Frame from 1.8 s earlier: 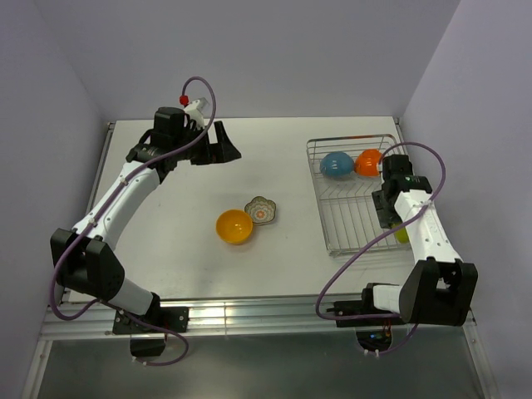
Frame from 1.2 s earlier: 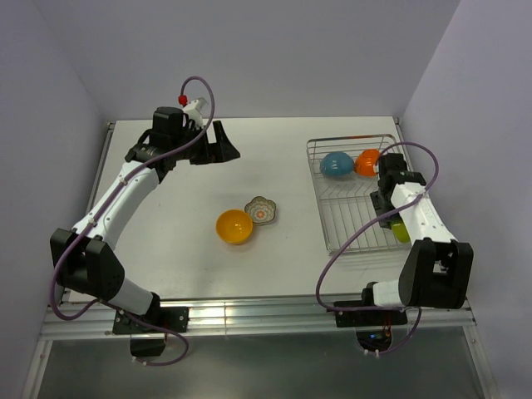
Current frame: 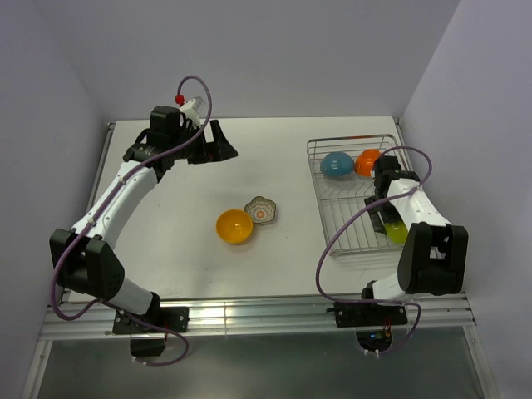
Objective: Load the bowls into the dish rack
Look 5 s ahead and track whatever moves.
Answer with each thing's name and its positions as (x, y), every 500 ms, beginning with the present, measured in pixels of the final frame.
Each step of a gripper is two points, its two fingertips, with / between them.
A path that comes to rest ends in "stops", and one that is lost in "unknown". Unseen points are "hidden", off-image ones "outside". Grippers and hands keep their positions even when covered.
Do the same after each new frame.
yellow-orange bowl: (234, 227) (234, 227) (234, 227) (234, 227) (234, 227) (234, 226) (234, 218) (247, 174) (251, 158) (253, 157) (255, 158)
robot's left gripper: (215, 156)/(237, 153) (214, 157)/(236, 154) (213, 158)/(235, 157) (196, 183)/(215, 191) (212, 206)/(226, 214) (221, 212)/(228, 217) (223, 218)/(224, 218) (238, 169)/(238, 169) (241, 160)/(241, 160) (242, 160)/(243, 159) (247, 160)/(247, 160)
robot's right gripper: (388, 233)/(416, 224) (383, 233)/(411, 225) (378, 225)/(407, 218) (364, 163)/(394, 158) (342, 174)/(367, 171) (338, 174)/(362, 172) (336, 170)/(359, 170) (326, 150)/(342, 154) (295, 152)/(310, 158) (267, 155)/(282, 162) (255, 162)/(271, 169)

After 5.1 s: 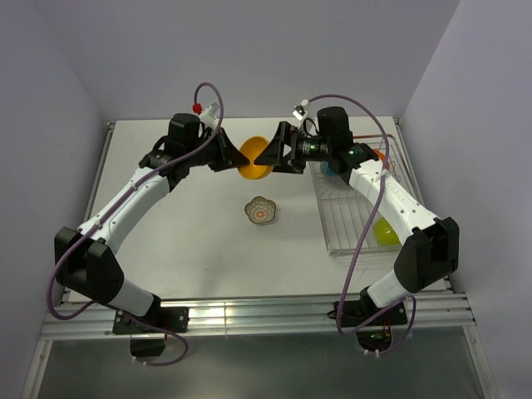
yellow-orange bowl: (256, 158) (256, 160) (258, 159) (303, 163) (351, 175) (375, 198) (371, 218) (366, 227) (364, 229) (361, 230) (352, 231)
robot's left gripper: (247, 161)/(248, 161) (247, 164)/(248, 164) (243, 164)/(249, 160) (232, 167)/(251, 159) (222, 158)/(243, 154) (216, 158)/(239, 155) (215, 158)/(238, 154) stops
robot's right gripper: (255, 161)/(271, 168) (256, 160)/(267, 166) (258, 159)/(269, 164) (287, 159)/(300, 160) (350, 177)/(370, 174) (367, 198)/(388, 194) (357, 222)/(378, 216) (354, 228)/(374, 220) (352, 229)/(371, 222) (349, 230)/(370, 222) (339, 230)/(363, 221)

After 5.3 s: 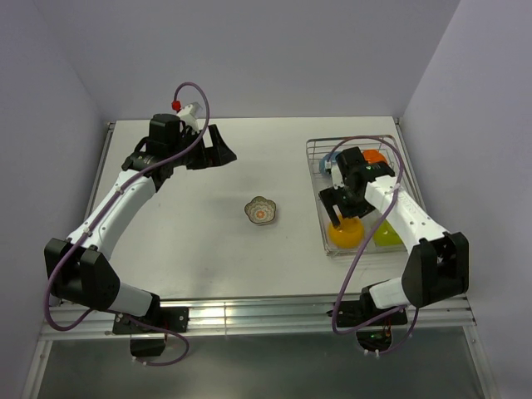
patterned flower-shaped bowl: (260, 210) (260, 210) (260, 210) (260, 210) (260, 210) (260, 210) (260, 210) (262, 212) (265, 212) (265, 211) (267, 179)
robot's left gripper: (213, 160)/(235, 156) (214, 163)/(236, 160) (213, 163)/(236, 161) (213, 165)/(236, 162) (215, 166)/(237, 166) (229, 188)/(250, 194) (242, 200)/(252, 204) (250, 206)/(256, 209) (254, 208)/(257, 209) (256, 210)/(256, 210) (260, 180)/(260, 181)
robot's right gripper: (335, 226)/(358, 217) (354, 204)/(354, 204) (356, 210)/(356, 210) (353, 218)/(353, 218) (349, 218)/(352, 217) (354, 177)/(377, 173) (351, 172)/(376, 168) (343, 175)/(366, 173) (338, 175)/(359, 176) (337, 176)/(357, 178) (329, 165)/(346, 170)

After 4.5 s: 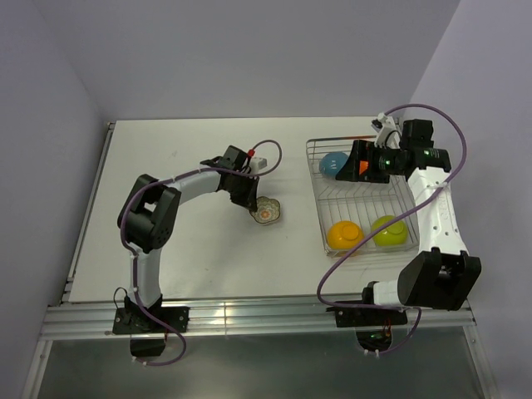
patterned flower-shaped bowl: (265, 211) (267, 179) (271, 172) (277, 175) (279, 174) (279, 173) (280, 174) (280, 175) (281, 175) (303, 177) (341, 184)
robot's left gripper: (256, 210)/(256, 210) (260, 180)/(260, 180) (265, 172)/(265, 172) (271, 175)/(271, 175) (272, 172)/(273, 172) (273, 172)/(273, 172) (274, 173)/(274, 173) (273, 174)/(274, 174) (271, 174)/(277, 176) (264, 175)/(279, 180) (255, 164)/(273, 169)
robot's right gripper: (337, 176)/(357, 178) (329, 165)/(346, 170) (302, 163)/(316, 168) (289, 166)/(302, 174) (284, 169)/(293, 180) (281, 172)/(289, 182) (282, 170)/(289, 179) (283, 172)/(288, 177) (284, 172)/(289, 177) (297, 170)/(304, 175) (340, 183)/(352, 185)

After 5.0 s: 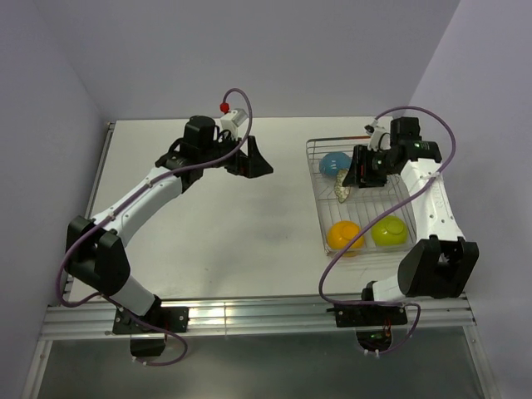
patterned flower-shaped bowl: (345, 185) (375, 194) (380, 199) (376, 203) (372, 205) (371, 205) (368, 206) (363, 208) (359, 209) stops
robot's left gripper: (255, 164)/(273, 169) (251, 163)/(269, 168) (247, 162)/(266, 166) (246, 161)/(264, 164) (244, 160)/(262, 163) (244, 161)/(262, 164) (244, 161)/(262, 164) (244, 161)/(262, 164) (244, 161)/(262, 164) (242, 163)/(260, 166) (220, 158)/(238, 159)
robot's right gripper: (343, 184)/(355, 185) (367, 192)/(382, 192) (373, 197)/(387, 196) (371, 201)/(385, 200) (364, 202)/(378, 200) (362, 203)/(375, 200) (360, 203)/(374, 200) (351, 205)/(371, 202) (346, 205)/(367, 202) (339, 181)/(365, 178) (316, 159)/(339, 154)

